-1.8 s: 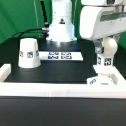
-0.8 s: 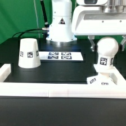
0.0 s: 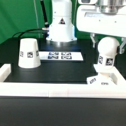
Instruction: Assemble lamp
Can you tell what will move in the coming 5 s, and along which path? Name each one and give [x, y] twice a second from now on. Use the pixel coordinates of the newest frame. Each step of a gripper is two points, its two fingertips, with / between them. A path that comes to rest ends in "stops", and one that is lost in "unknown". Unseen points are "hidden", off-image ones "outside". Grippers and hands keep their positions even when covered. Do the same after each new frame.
white lamp bulb: [108, 52] [107, 52] [107, 52] [107, 52] [106, 52] [105, 52] [105, 52] [105, 52] stops
gripper: [99, 49]/[118, 52] [98, 48]/[121, 52] [97, 50]/[122, 51] [98, 51]/[120, 49] [101, 52]/[116, 48] [102, 53]/[111, 48] [102, 52]/[110, 48] [98, 51]/[115, 49] [95, 49]/[117, 51] [95, 48]/[116, 52] [97, 48]/[114, 52]

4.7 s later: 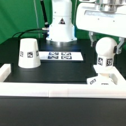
white lamp bulb: [106, 52] [106, 52] [106, 52] [106, 52] [107, 52] [107, 52] [107, 52] [107, 52] [105, 52] [103, 51] [102, 51]
white lamp base: [103, 79] [103, 79] [103, 79] [103, 79] [103, 79] [103, 79] [103, 78] [103, 78] [102, 78] [101, 77] [99, 77]
gripper: [96, 48]/[115, 52] [97, 48]/[114, 53] [94, 48]/[118, 52] [94, 50]/[120, 51] [96, 51]/[118, 50] [98, 52]/[115, 49] [100, 52]/[111, 49] [99, 51]/[114, 49] [94, 50]/[115, 50] [92, 49]/[114, 50] [88, 36]/[114, 37]

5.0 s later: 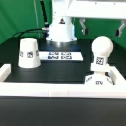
gripper: [88, 36]/[114, 37] [82, 25]/[108, 26] [84, 28]/[110, 29] [75, 35]/[98, 36] [73, 36]/[96, 36] [59, 36]/[82, 37] [40, 38]/[62, 38] [33, 38]/[54, 39] [31, 38]/[51, 39] [31, 38]/[51, 39] [32, 36]/[50, 37]

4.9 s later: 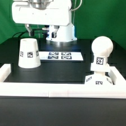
white lamp shade: [29, 54] [29, 54] [29, 54] [29, 54] [28, 54] [28, 54] [35, 45] [48, 31] [49, 30] [55, 27] [77, 19]
gripper: [33, 36]/[51, 37] [31, 37]/[49, 38] [28, 41]/[47, 43] [28, 45]/[45, 46] [36, 45]/[37, 45] [36, 45]/[37, 45] [43, 36]/[45, 36] [57, 22]/[59, 22] [59, 19]/[61, 19] [63, 16]/[65, 16] [88, 8]/[89, 8]

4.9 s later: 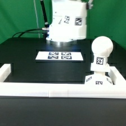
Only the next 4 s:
white lamp shade: [74, 21] [88, 13] [92, 17] [97, 19] [103, 25] [106, 37] [105, 47] [104, 52] [103, 56]
gripper: [82, 10]/[84, 10] [101, 1]/[102, 1] [105, 5]/[107, 5] [111, 6]/[113, 6] [116, 13]/[118, 13] [120, 24]/[121, 24] [118, 36]/[120, 36] [114, 37]/[123, 37] [103, 29]/outside

